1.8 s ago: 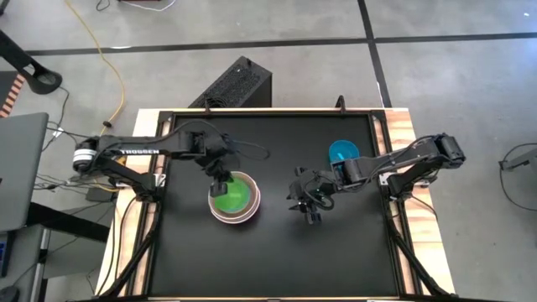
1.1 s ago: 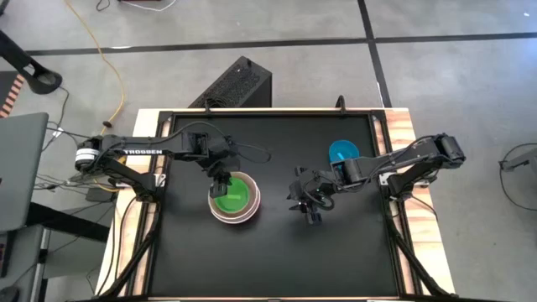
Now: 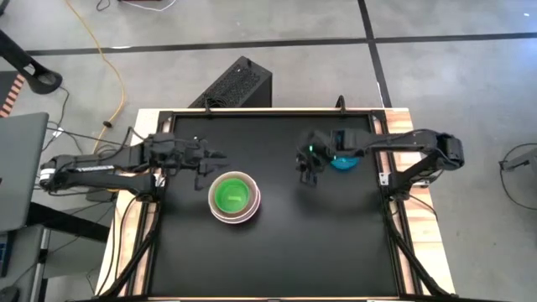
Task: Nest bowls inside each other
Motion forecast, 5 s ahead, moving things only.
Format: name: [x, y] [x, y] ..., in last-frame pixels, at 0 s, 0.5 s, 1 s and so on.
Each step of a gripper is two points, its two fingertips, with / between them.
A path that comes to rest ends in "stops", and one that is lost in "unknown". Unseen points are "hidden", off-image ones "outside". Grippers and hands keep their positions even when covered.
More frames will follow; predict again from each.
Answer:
translucent blue bowl: [344, 154] [344, 154] [344, 154] [344, 154] [333, 145] [321, 135] [284, 141] [235, 190] [228, 191] stops
left gripper: [227, 165]/[227, 156] [221, 169]/[221, 160] [215, 173]/[216, 164] [209, 177]/[211, 168] [209, 177]/[211, 169] [210, 178]/[211, 169] [209, 175]/[210, 166] [200, 167]/[200, 158] stops
right gripper: [297, 169]/[298, 159] [313, 164]/[313, 154] [328, 158]/[328, 148] [344, 153]/[342, 143] [337, 142]/[336, 135] [330, 132]/[329, 127] [296, 132]/[296, 128] [243, 174]/[243, 170] [233, 176]/[233, 172] [236, 178]/[236, 171] [241, 177]/[241, 169]

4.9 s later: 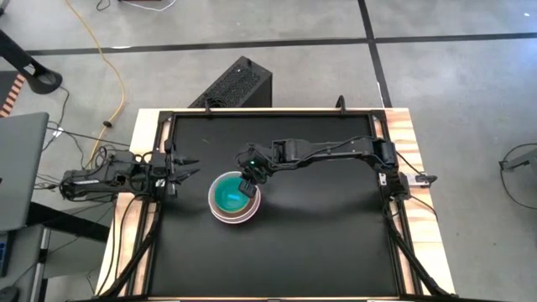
left gripper: [200, 169]/[200, 161] [200, 170]/[200, 161] [200, 170]/[201, 161] [202, 170]/[202, 161] [210, 174]/[209, 167] [211, 180]/[212, 172] stops
right gripper: [238, 179]/[238, 170] [259, 174]/[259, 164] [291, 182]/[291, 173] [313, 192]/[313, 183] [327, 188]/[327, 180] [332, 187]/[332, 180] stops

